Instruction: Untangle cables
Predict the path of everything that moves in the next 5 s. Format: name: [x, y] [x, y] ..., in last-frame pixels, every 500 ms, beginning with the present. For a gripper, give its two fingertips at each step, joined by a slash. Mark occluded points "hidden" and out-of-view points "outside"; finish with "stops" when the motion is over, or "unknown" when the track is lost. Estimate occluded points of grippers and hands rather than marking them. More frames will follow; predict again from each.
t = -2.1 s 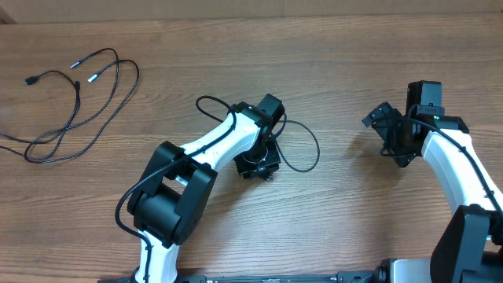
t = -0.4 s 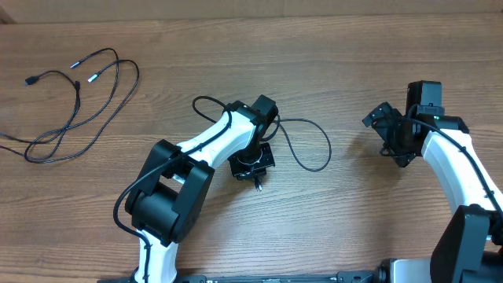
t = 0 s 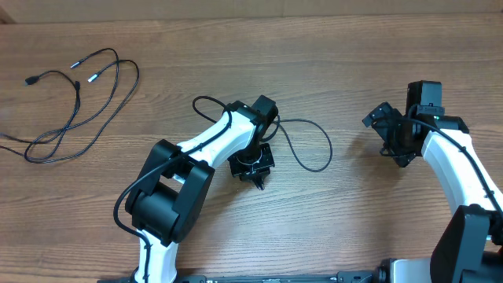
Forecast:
looped black USB cable: [291, 149] [291, 149] [289, 144] [239, 104] [169, 83] [105, 82] [90, 105] [92, 118] [81, 123] stops
robot's left gripper: [252, 180]/[261, 178] [253, 181]/[259, 179] [250, 179]/[251, 179] [223, 117]/[224, 117] [104, 86]/[105, 85] [75, 106]/[76, 104] [53, 124]/[64, 112] [63, 145]/[90, 112] [129, 149]/[160, 128] [187, 134]/[220, 130] [195, 123]/[228, 122]

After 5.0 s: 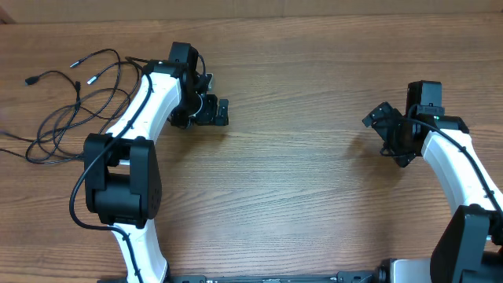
robot's left gripper: [195, 123]/[228, 122] [195, 123]/[228, 122] [202, 124]/[235, 124] [225, 117]/[258, 124] [227, 118]/[261, 125] [227, 118]/[261, 125] [227, 118]/[261, 125] [218, 99]/[256, 110] [200, 94]/[240, 106] [180, 130]/[217, 137] [161, 155]/[197, 155]

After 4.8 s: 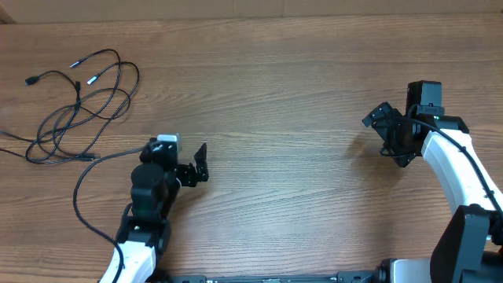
robot's left gripper: [167, 143]/[204, 146] [160, 172]/[196, 171] [156, 179]/[193, 178] [144, 165]/[186, 167] stops
robot's right gripper: [366, 122]/[390, 149] [366, 122]/[390, 149] [366, 122]/[390, 149] [366, 122]/[390, 149] [366, 122]/[390, 149] [366, 122]/[390, 149] [366, 122]/[390, 149] [370, 116]/[394, 144] [398, 96]/[422, 125] [419, 111]/[444, 137] [410, 123]/[436, 150]

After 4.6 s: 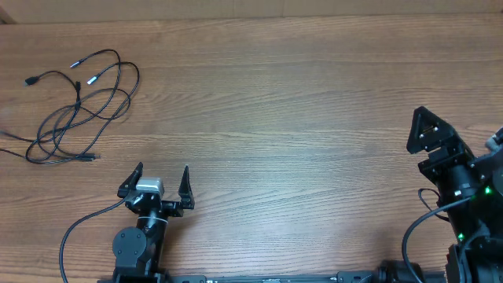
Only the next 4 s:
robot's right gripper: [419, 113]/[444, 139] [406, 131]/[431, 158] [393, 170]/[417, 191] [382, 186]/[406, 208] [403, 156]/[438, 162] [392, 153]/[445, 146] [368, 157]/[409, 154] stops

